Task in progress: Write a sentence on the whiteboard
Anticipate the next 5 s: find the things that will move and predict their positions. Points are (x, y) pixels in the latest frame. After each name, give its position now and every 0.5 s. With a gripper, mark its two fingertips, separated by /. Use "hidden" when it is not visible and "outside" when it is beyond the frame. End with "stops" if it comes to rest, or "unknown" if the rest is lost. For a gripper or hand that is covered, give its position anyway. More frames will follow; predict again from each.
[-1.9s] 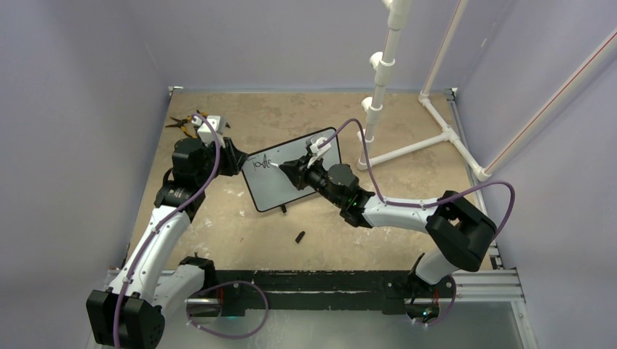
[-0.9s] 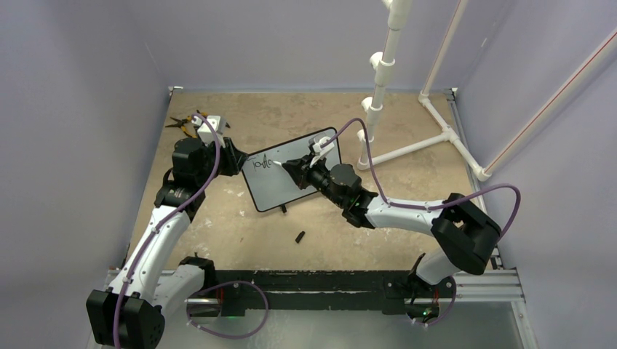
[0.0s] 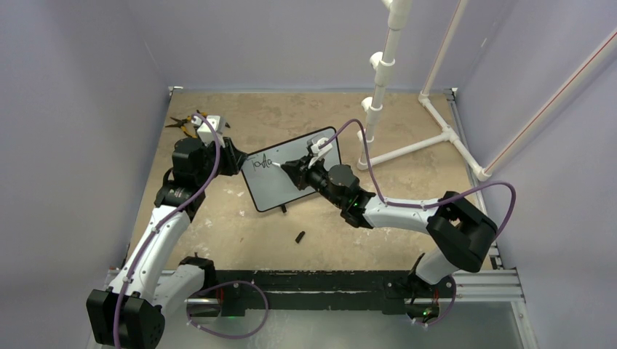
white marker pen: (282, 166) (287, 168) (287, 165) (285, 162) (286, 162) (290, 167) (291, 161) (290, 162) (290, 173) (290, 173) (297, 162)
robot's left gripper: (242, 153)/(247, 154) (242, 153)/(247, 154) (245, 132)/(257, 136) (261, 141)/(269, 145) (265, 143)/(272, 147) stops
robot's right gripper: (283, 163)/(285, 163) (287, 166)/(289, 165) (289, 162)/(291, 161) (286, 159)/(287, 158) (287, 160)/(289, 159) (291, 164)/(292, 163) (292, 158)/(294, 158) (291, 159)/(293, 158) (291, 170)/(292, 169) (291, 170)/(292, 170) (298, 159)/(300, 158)

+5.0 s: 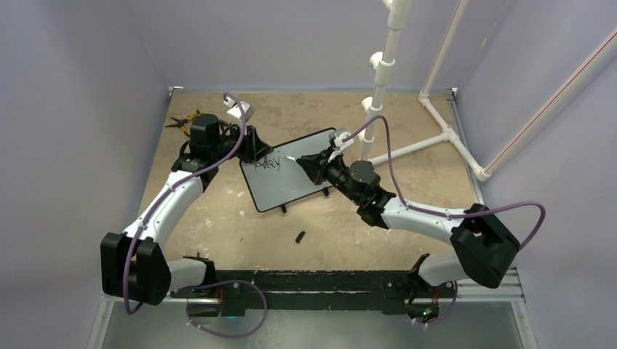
white marker pen: (298, 161) (291, 156) (293, 158) (297, 159) (296, 159) (297, 159) (300, 162) (302, 164) (303, 159) (311, 148) (312, 147)
robot's right gripper: (298, 158)/(299, 157) (291, 152)/(293, 151) (295, 157)/(296, 156) (299, 155)/(301, 154) (297, 154)/(298, 153) (298, 157)/(299, 156) (304, 160)/(305, 159) (303, 161)/(304, 160) (301, 158)/(302, 157) (315, 144)/(316, 143) (313, 142)/(314, 141)

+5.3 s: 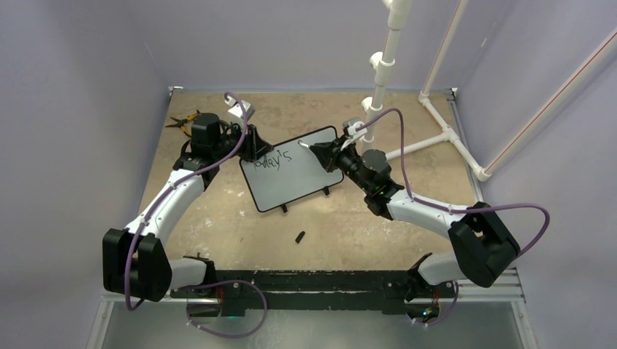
white marker pen: (310, 148) (313, 157) (313, 160) (310, 156) (309, 152) (315, 151) (318, 149) (317, 151) (319, 154) (321, 155) (321, 149)
robot's right gripper: (312, 145)/(313, 144) (315, 157)/(316, 156) (313, 159)/(314, 158) (312, 151)/(314, 151) (311, 149)/(313, 148) (316, 144)/(318, 144) (319, 147)/(320, 146) (318, 148)/(319, 147) (320, 152)/(321, 152) (322, 152)/(323, 151) (322, 145)/(323, 144)

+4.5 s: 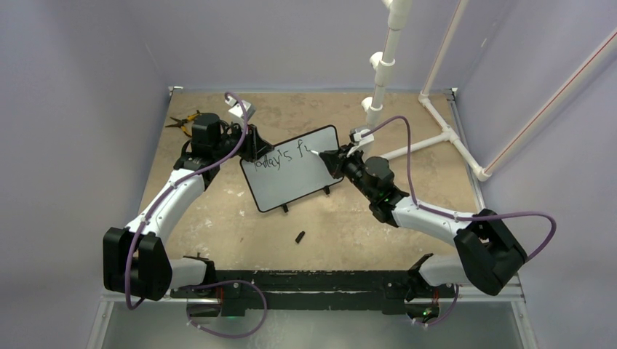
white marker pen: (321, 155) (321, 149) (322, 152) (324, 154) (325, 146) (324, 144) (327, 150) (330, 150) (328, 141) (331, 150) (337, 153)
robot's right gripper: (322, 152)/(323, 151) (322, 145)/(323, 144) (322, 149)/(324, 149) (326, 152)/(327, 151) (326, 141)/(327, 140) (324, 140)/(326, 139) (328, 152)/(329, 152) (330, 148)/(332, 147) (329, 135)/(330, 135) (332, 148)/(333, 147) (335, 153)/(337, 152)

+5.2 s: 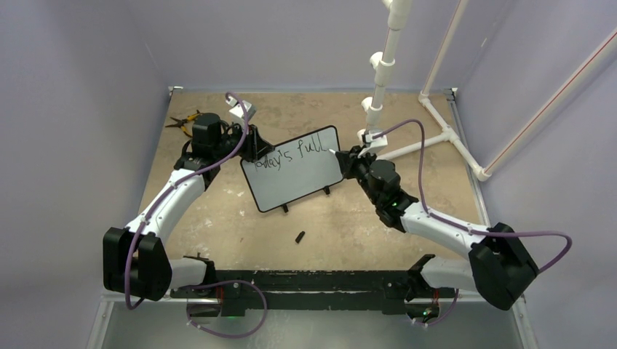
white marker pen: (338, 154) (338, 154) (321, 174) (286, 203) (271, 201) (272, 193) (271, 192) (270, 191) (272, 191) (274, 190) (276, 183)
robot's right gripper: (338, 151)/(339, 151) (346, 143)/(348, 143) (318, 175)/(319, 174) (283, 209)/(284, 208) (267, 199)/(269, 198) (273, 189)/(274, 188) (270, 187)/(271, 186) (271, 188)/(272, 188) (273, 190)/(275, 189) (274, 187)/(276, 186) (277, 180)/(278, 179)

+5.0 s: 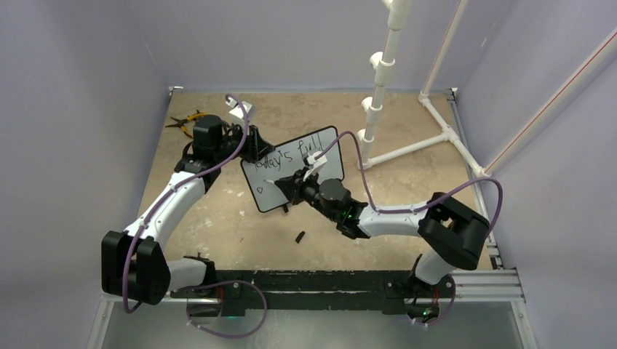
white marker pen: (276, 183) (277, 180) (276, 184) (281, 197) (276, 196) (275, 190) (277, 189) (279, 187) (285, 183) (294, 179) (295, 181)
robot's right gripper: (277, 180)/(278, 179) (276, 177)/(277, 176) (276, 179)/(277, 178) (283, 194)/(284, 194) (274, 189)/(275, 189) (275, 187)/(277, 186) (278, 185)/(279, 185) (280, 183)/(281, 183) (286, 181)/(287, 180) (295, 176)/(296, 176) (295, 178)/(297, 177)

